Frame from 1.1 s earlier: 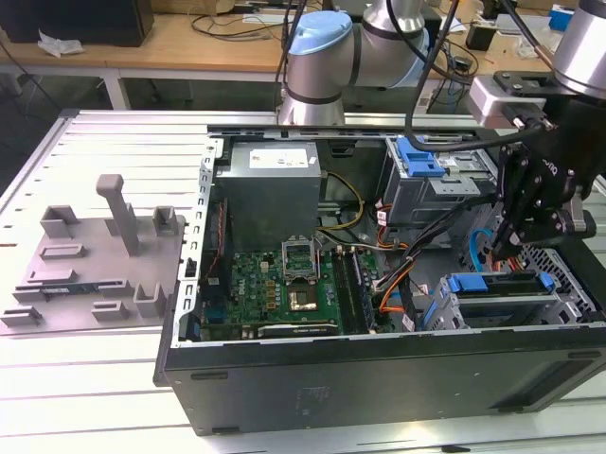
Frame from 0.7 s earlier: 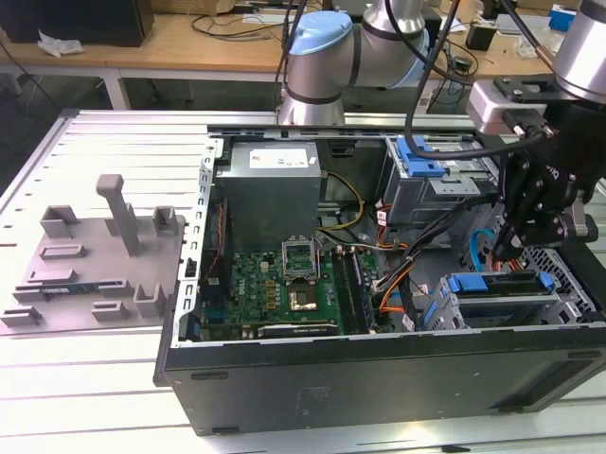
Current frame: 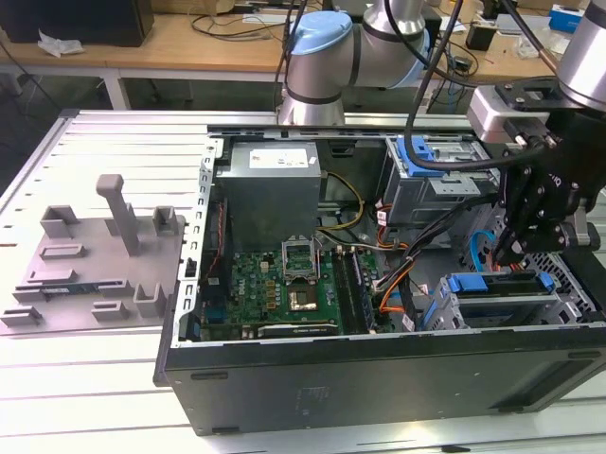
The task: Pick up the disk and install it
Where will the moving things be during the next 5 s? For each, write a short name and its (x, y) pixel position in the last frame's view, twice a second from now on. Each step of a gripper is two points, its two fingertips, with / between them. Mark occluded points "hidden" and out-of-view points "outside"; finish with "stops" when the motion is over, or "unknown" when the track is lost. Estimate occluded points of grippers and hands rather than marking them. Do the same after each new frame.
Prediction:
gripper: (504, 254)/(507, 259) (505, 256)/(508, 261) (506, 259)/(508, 264) (507, 261)/(509, 266) (506, 262)/(509, 267) stops

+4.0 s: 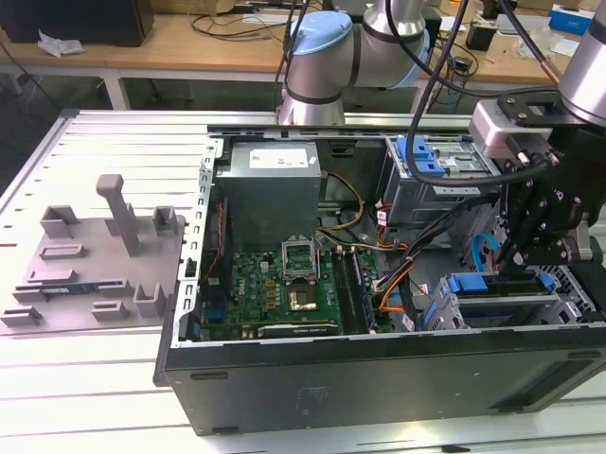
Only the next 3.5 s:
gripper: (506, 265)/(508, 270) (505, 266)/(508, 271) (505, 267)/(507, 272) (504, 270)/(506, 274) (503, 272)/(505, 277) (509, 259)/(514, 270) (513, 253)/(519, 264) (515, 257)/(516, 257)

